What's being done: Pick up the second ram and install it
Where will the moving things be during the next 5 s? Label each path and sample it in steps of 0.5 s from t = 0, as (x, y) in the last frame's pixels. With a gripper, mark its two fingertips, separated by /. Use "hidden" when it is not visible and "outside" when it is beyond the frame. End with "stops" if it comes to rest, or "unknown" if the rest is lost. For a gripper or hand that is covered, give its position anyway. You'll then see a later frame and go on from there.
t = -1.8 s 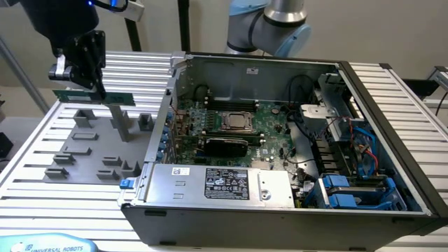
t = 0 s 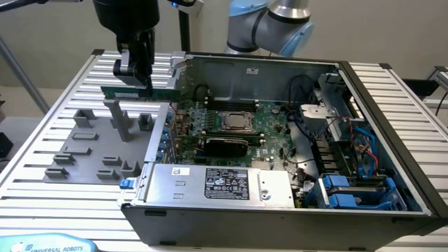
green RAM stick: (141, 94) (154, 93) (167, 92) (180, 91) (193, 90) (203, 89) (213, 88) (224, 89) (232, 92) (236, 93) (238, 95)
gripper: (148, 94)/(148, 95) (162, 93)/(162, 95) (176, 93)/(175, 94) (189, 91)/(188, 92) (199, 89)/(199, 90) (207, 87)/(207, 88) (218, 87)/(218, 88) (229, 89)/(229, 91) (237, 91)/(237, 92) (240, 93)/(240, 94) (242, 95)/(242, 96)

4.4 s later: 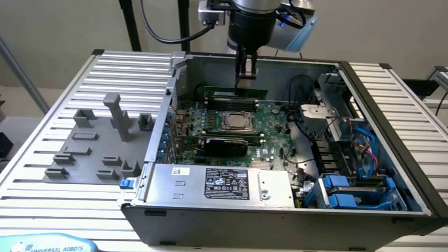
green RAM stick: (235, 93) (237, 95) (238, 95) (238, 95) (238, 96) (237, 97) (237, 101) (236, 104) (236, 107) (235, 109) (235, 112)
gripper: (240, 93)/(240, 94) (242, 95)/(242, 96) (242, 95)/(242, 96) (242, 95)/(242, 96) (242, 95)/(242, 96) (241, 98)/(241, 99) (241, 101)/(241, 102) (240, 104)/(240, 105) (239, 107)/(239, 108) (239, 110)/(239, 111) (238, 112)/(238, 114)

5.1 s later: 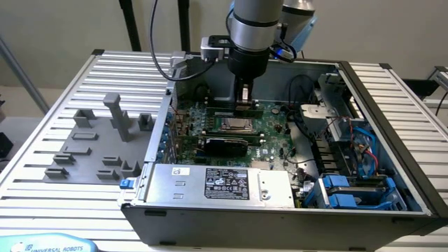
green RAM stick: (234, 113) (234, 116) (234, 119) (233, 122) (233, 124) (233, 126) stops
gripper: (238, 113)/(238, 114) (238, 116)/(238, 117) (237, 118)/(237, 119) (237, 121)/(237, 122) (237, 124)/(237, 125) (237, 125)/(237, 126) stops

